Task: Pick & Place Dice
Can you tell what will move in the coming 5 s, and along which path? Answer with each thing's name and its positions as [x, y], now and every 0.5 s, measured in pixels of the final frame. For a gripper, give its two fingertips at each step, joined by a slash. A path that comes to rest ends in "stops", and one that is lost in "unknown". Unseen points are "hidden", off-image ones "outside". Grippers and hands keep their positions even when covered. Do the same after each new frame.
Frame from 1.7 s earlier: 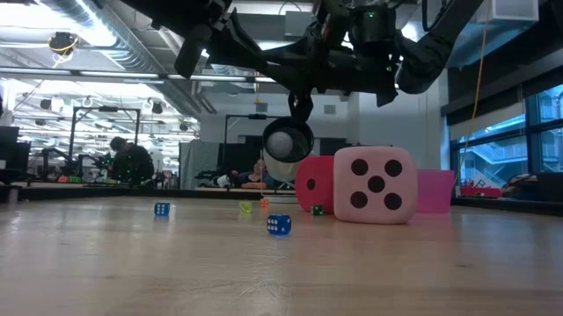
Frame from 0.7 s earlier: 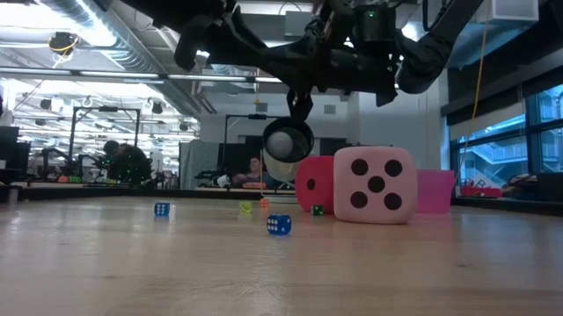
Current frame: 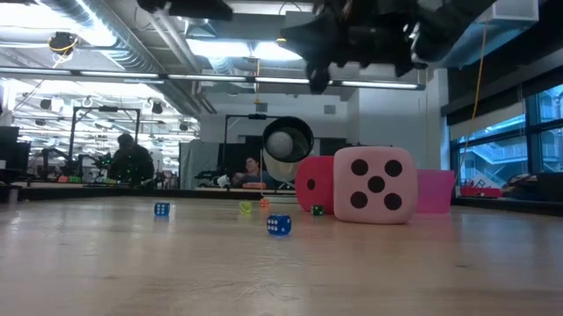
robot's left gripper: [231, 14]/[231, 18] [206, 49]/[203, 54] [206, 51]/[202, 52] [205, 62]/[202, 60] [193, 76]/[189, 70] [191, 82]/[186, 75] stops
robot's right gripper: [281, 35]/[279, 40] [332, 51]/[333, 54] [356, 71]/[357, 73] [380, 76]/[381, 79] [397, 85]/[398, 87] [396, 95]/[397, 97] [383, 114]/[385, 116] [376, 147]/[378, 148] [381, 168]/[382, 168] [385, 185]/[386, 185] [388, 190]/[389, 189]

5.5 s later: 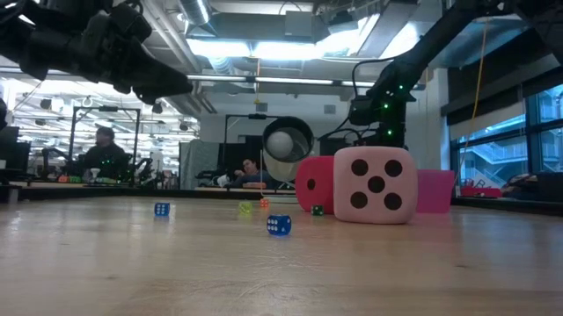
robot's left gripper: [193, 89]/[188, 82] [193, 88]/[188, 81] [193, 88]/[188, 81] [193, 88]/[188, 81] [193, 88]/[188, 81] [193, 88]/[188, 81] [193, 89]/[188, 81] [191, 93]/[187, 84] [193, 77]/[187, 64] [215, 84]/[210, 72] [233, 99]/[230, 88]
robot's right gripper: [388, 190]/[389, 189] [389, 190]/[390, 189] [389, 191]/[390, 190] [391, 196]/[392, 194] [391, 196]/[392, 194] [396, 184]/[398, 181] [371, 102]/[374, 104] [414, 35]/[410, 46] [452, 27]/[437, 41] [450, 26]/[436, 41] [426, 60]/[418, 72]

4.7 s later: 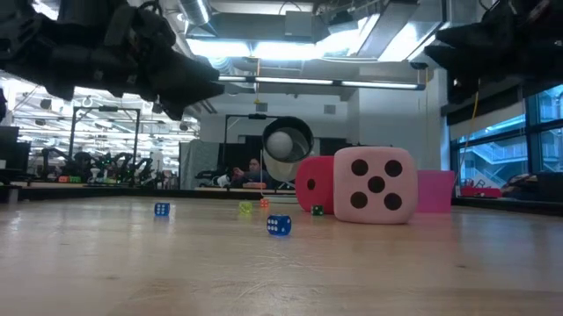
robot's left gripper: [225, 90]/[221, 79] [243, 105]/[242, 95] [263, 131]/[263, 122] [263, 128]/[260, 117] [261, 123]/[256, 111] [255, 121]/[248, 107] [249, 123]/[240, 108] [244, 136]/[234, 122] [240, 134]/[228, 119] stops
robot's right gripper: [435, 34]/[424, 48] [424, 49]/[416, 60] [390, 79]/[383, 82] [389, 114]/[375, 115] [380, 100]/[353, 105] [372, 144]/[361, 132] [375, 176]/[367, 151] [373, 193]/[366, 161] [374, 194]/[369, 168] [374, 190]/[370, 171] [378, 187]/[373, 168]

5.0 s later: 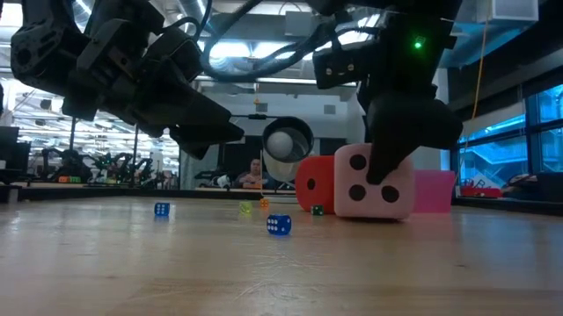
large light pink die: [375, 181] [388, 161] [381, 77] [384, 14] hidden hidden hidden hidden hidden [397, 19] [389, 63]
robot's left gripper: [240, 133]/[227, 118] [240, 133]/[227, 118] [239, 127]/[226, 112] [234, 105]/[217, 86] [232, 82]/[212, 60] [231, 66]/[209, 44] [232, 62]/[210, 39] [230, 60]/[207, 35] [230, 60]/[208, 35] [239, 68]/[221, 46] [253, 81]/[240, 65]
robot's right gripper: [378, 187]/[373, 168] [386, 156]/[380, 140] [381, 77]/[380, 65] outside outside outside outside outside outside [417, 7]/[408, 21] [401, 47]/[396, 56]

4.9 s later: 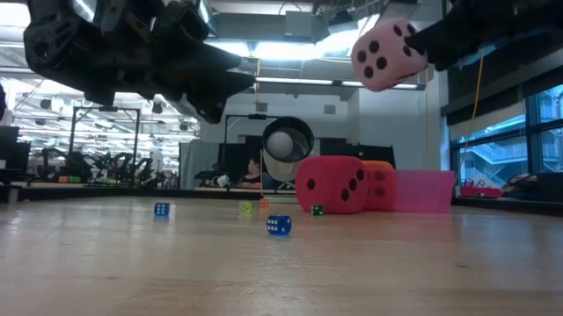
large light pink die: [390, 54] [385, 96] [386, 126] [397, 142] [407, 155] [407, 172] [404, 179] stops
robot's left gripper: [252, 81]/[240, 64] [254, 86]/[243, 72] [254, 96]/[245, 84] [251, 100]/[241, 89] [250, 100]/[241, 89] [250, 101]/[241, 89] [250, 101]/[241, 89] [250, 101]/[241, 90] [250, 101]/[240, 89] stops
robot's right gripper: [404, 44]/[398, 53] [389, 91]/[389, 95] [390, 116]/[392, 115] [397, 146]/[397, 140] [406, 151]/[405, 145] [408, 170]/[405, 162] [402, 177]/[398, 168] stops

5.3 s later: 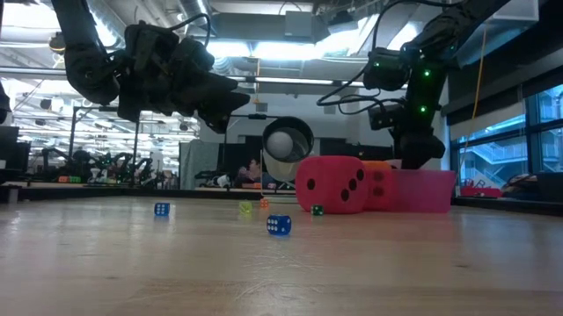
large red die: [332, 184] [332, 184] [332, 184] [332, 184] [332, 184] [332, 184] [332, 184] [337, 184] [354, 183] [364, 182] [360, 184]
robot's left gripper: [248, 99]/[237, 87] [247, 99]/[237, 87] [244, 98]/[232, 86] [237, 98]/[225, 86] [245, 105]/[235, 93] [269, 141]/[266, 138] [276, 145]/[277, 145] [300, 174]/[302, 176] [318, 167]/[318, 166] [324, 150]/[323, 148] [289, 141]/[285, 136]
robot's right gripper: [402, 181]/[396, 167] [396, 165]/[391, 152] [369, 125]/[369, 118] [337, 49]/[342, 65] [359, 35]/[354, 69] [355, 105]/[353, 130] [382, 120]/[368, 143] [386, 143]/[379, 153] [404, 129]/[399, 137] [400, 100]/[393, 96] [390, 85]/[373, 72]

